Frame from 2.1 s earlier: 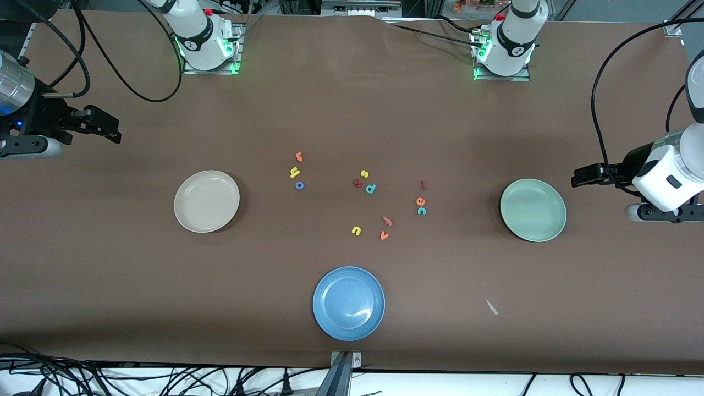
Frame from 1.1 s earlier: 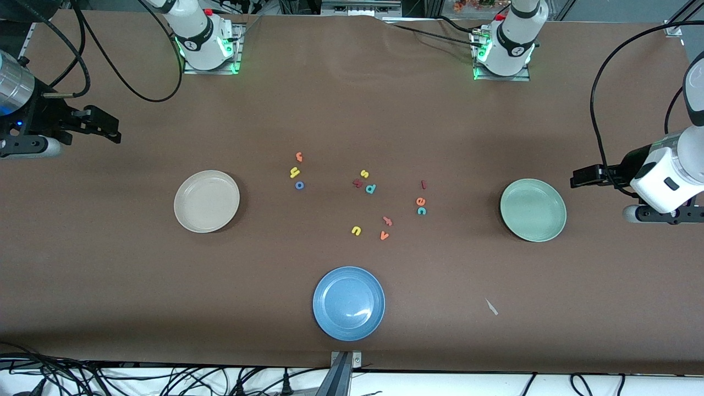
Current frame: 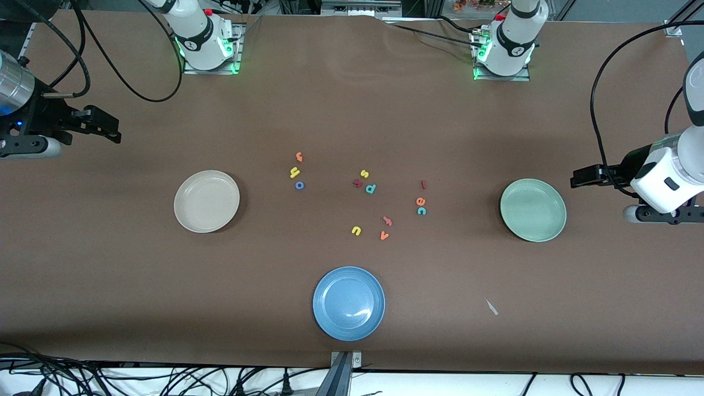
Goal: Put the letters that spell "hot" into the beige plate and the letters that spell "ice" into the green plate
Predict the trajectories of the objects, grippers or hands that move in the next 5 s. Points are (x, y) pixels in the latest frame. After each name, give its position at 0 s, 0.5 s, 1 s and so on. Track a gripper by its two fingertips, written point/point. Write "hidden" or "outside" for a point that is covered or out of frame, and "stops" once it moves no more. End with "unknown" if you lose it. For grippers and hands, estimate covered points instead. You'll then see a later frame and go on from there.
robot's left gripper: (573, 183)/(613, 184) (571, 183)/(611, 184) (568, 183)/(607, 185) (569, 183)/(608, 185) (568, 184)/(607, 186) (568, 184)/(608, 186) (569, 184)/(608, 187) (564, 183)/(603, 187) (554, 181)/(593, 186) (509, 170)/(548, 171) (447, 175)/(479, 171)
robot's right gripper: (73, 140)/(117, 139) (73, 140)/(117, 139) (73, 140)/(117, 139) (73, 140)/(117, 139) (73, 140)/(118, 139) (72, 140)/(116, 139) (69, 140)/(114, 140) (103, 140)/(147, 137) (157, 161)/(198, 157) (209, 171)/(245, 169) (248, 168)/(279, 166)

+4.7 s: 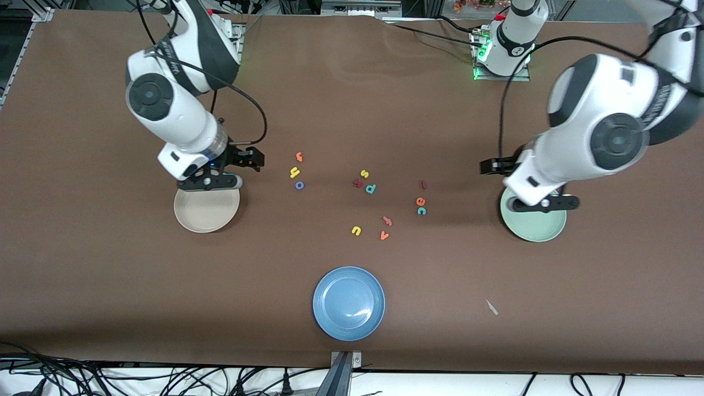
dark red letter i: (424, 185) (424, 185) (424, 185) (424, 185) (424, 185) (424, 185) hidden hidden hidden (527, 194) hidden
robot's left gripper: (489, 169)/(526, 168) (436, 177)/(466, 172) (420, 175)/(444, 170) (415, 179)/(434, 174) (414, 180)/(429, 177) (417, 181)/(427, 179) (422, 182)/(424, 182) (462, 176)/(464, 176) (519, 181)/(521, 181) (528, 188)/(531, 188) (521, 193)/(541, 195)
robot's right gripper: (221, 170)/(255, 168) (255, 168)/(285, 165) (270, 167)/(299, 164) (277, 162)/(304, 158) (280, 159)/(307, 156) (282, 159)/(307, 157) (288, 157)/(307, 156) (295, 157)/(301, 157) (282, 159)/(288, 159) (228, 164)/(234, 163) (198, 170)/(204, 168)

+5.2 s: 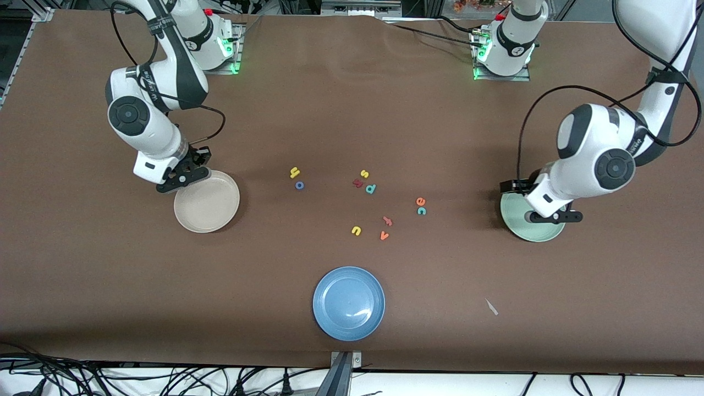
robot's left gripper: (506, 190)/(535, 190) (441, 188)/(469, 181) (419, 203)/(443, 195) (415, 207)/(437, 198) (407, 203)/(428, 196) (411, 203)/(427, 197) (416, 202)/(423, 200) (445, 198)/(453, 196) (501, 189)/(511, 188) (516, 192)/(525, 192) (508, 195)/(531, 194)
robot's right gripper: (192, 171)/(198, 168) (190, 181)/(200, 177) (192, 183)/(207, 178) (235, 177)/(250, 175) (276, 178)/(290, 183) (294, 173)/(307, 179) (287, 164)/(300, 171) (287, 165)/(299, 171) stops

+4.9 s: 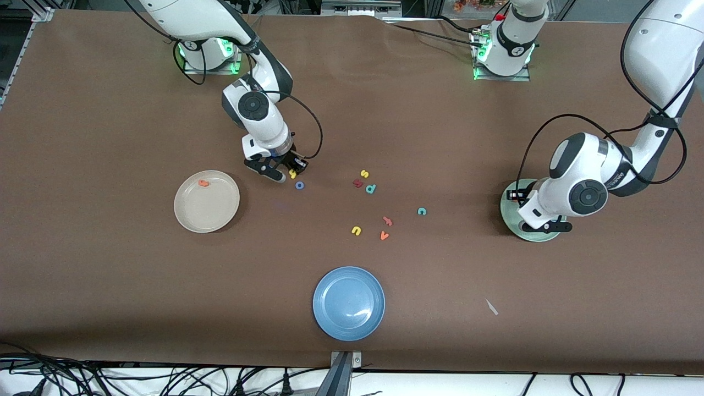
yellow letter h: (293, 173) (269, 175) (253, 183) (236, 192) (230, 195) (230, 195) (230, 195) (230, 195) (230, 195) hidden hidden
robot's left gripper: (512, 194)/(530, 194) (474, 198)/(504, 189) (422, 209)/(446, 193) (419, 222)/(437, 206) (414, 223)/(430, 208) (413, 221)/(425, 209) (413, 220)/(424, 210) (426, 211)/(426, 211) (443, 205)/(443, 205) (418, 210)/(426, 204) (406, 215)/(417, 204)
robot's right gripper: (291, 169)/(297, 172) (262, 169)/(270, 172) (215, 180)/(222, 181) (207, 179)/(226, 182) (232, 172)/(250, 177) (280, 177)/(296, 184) (287, 184)/(303, 190) (290, 186)/(306, 192) (292, 185)/(307, 190) (296, 186)/(303, 189) (252, 181)/(261, 183)

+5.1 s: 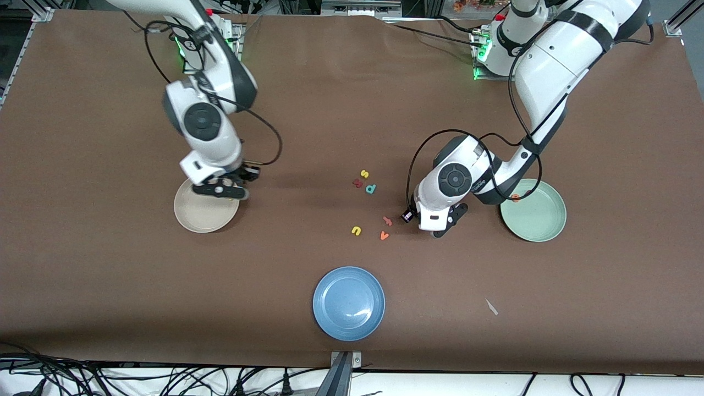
robot's left gripper: (406, 214)/(417, 203) (407, 213)/(416, 205) (415, 211)/(420, 206) (482, 192)/(490, 189) (540, 193)/(548, 192) (538, 199)/(551, 198) (562, 186)/(597, 183) (583, 155)/(629, 153) (593, 159)/(643, 159) (590, 174)/(634, 172) (576, 183)/(618, 182)
robot's right gripper: (232, 179)/(241, 181) (177, 181)/(187, 181) (172, 181)/(195, 181) (162, 184)/(196, 184) (130, 156)/(169, 154) (90, 143)/(132, 138) (91, 145)/(133, 138) (84, 138)/(128, 131) (79, 136)/(123, 130) (74, 137)/(118, 132) (64, 137)/(110, 131)

